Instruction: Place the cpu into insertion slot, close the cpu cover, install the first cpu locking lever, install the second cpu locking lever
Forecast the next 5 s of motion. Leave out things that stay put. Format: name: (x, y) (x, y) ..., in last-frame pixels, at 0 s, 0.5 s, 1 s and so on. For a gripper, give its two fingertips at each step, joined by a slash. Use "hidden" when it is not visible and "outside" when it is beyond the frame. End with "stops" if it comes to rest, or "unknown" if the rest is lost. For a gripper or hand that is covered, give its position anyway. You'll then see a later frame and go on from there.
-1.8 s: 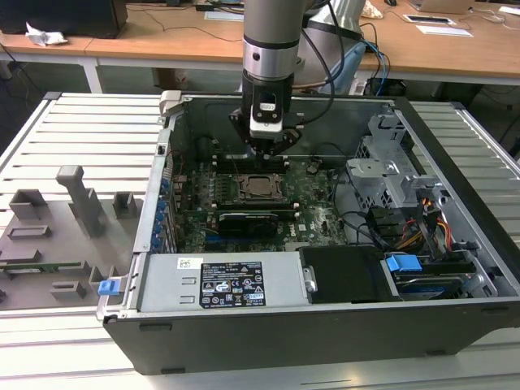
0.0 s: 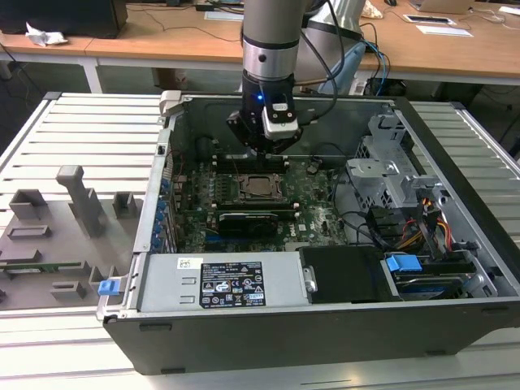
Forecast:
gripper: (262, 168)/(262, 168) (262, 168)/(262, 168) (262, 168)/(262, 168) (262, 168)/(262, 168) (262, 168)/(262, 168) (262, 168)/(262, 168) (262, 168)/(262, 168) (260, 168)/(260, 168) (255, 168)/(255, 168) (252, 168)/(251, 168) (248, 168)/(247, 168)

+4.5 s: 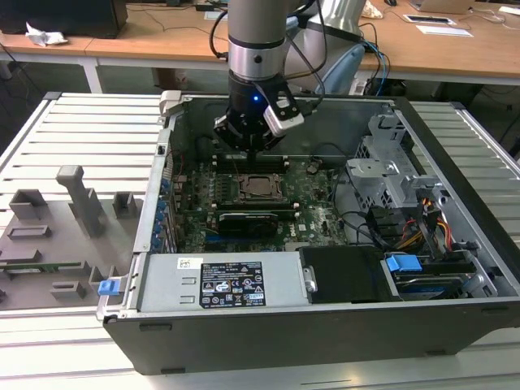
gripper: (252, 168)/(251, 168) (248, 168)/(247, 168) (244, 167)/(243, 167) (241, 165)/(241, 165) (233, 165)/(232, 165) (226, 165)/(226, 165) (224, 163)/(223, 163) (223, 160)/(223, 160) (223, 157)/(223, 157) (226, 156)/(226, 156) (238, 156)/(237, 156)

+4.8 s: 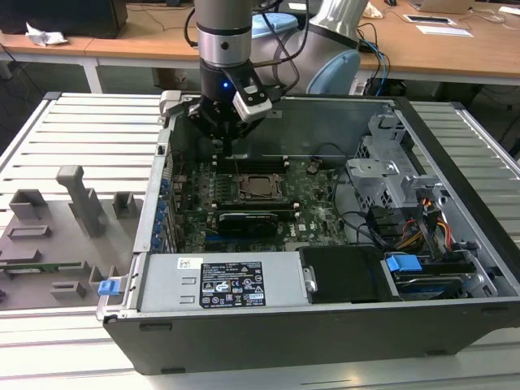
thin metal CPU locking lever: (236, 166) (248, 167) (255, 167) stops
gripper: (229, 156)/(229, 156) (244, 157)/(244, 157) (244, 157)/(244, 157) (247, 160)/(246, 160) (250, 161)/(249, 161) (253, 161)/(252, 161) (253, 162)/(253, 162) (257, 162)/(257, 162) stops

